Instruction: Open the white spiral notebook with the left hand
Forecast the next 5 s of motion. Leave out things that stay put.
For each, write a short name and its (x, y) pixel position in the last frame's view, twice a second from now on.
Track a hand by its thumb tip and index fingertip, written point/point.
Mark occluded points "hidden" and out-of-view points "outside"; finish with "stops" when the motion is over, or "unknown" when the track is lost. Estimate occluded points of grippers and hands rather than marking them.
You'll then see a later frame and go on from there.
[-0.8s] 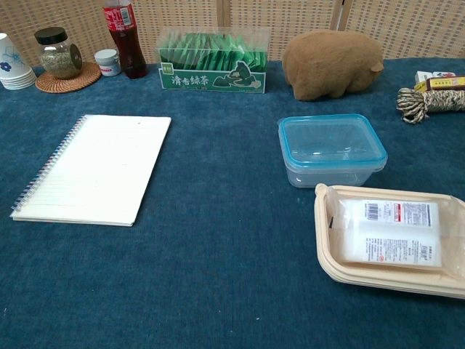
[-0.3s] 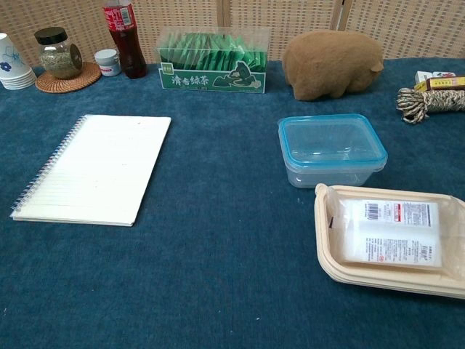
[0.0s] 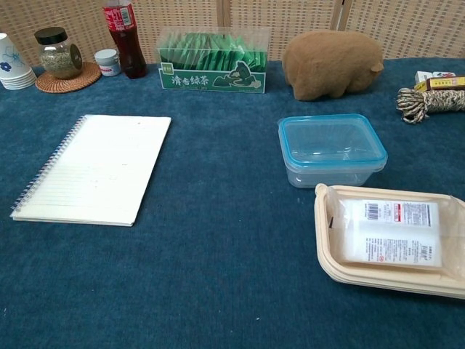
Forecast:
white spiral notebook: (97, 170) (97, 170) (97, 170) (97, 170) (98, 169) (99, 165) (98, 161) (97, 155) (87, 148) (72, 141) (65, 152)
left hand: outside (28, 204)/(73, 118) (84, 217)/(127, 142) (100, 222)/(140, 151) (114, 225)/(151, 158) (120, 215)/(154, 155) (116, 198)/(149, 143) (93, 177)/(121, 118) (49, 148)/(68, 98) outside outside

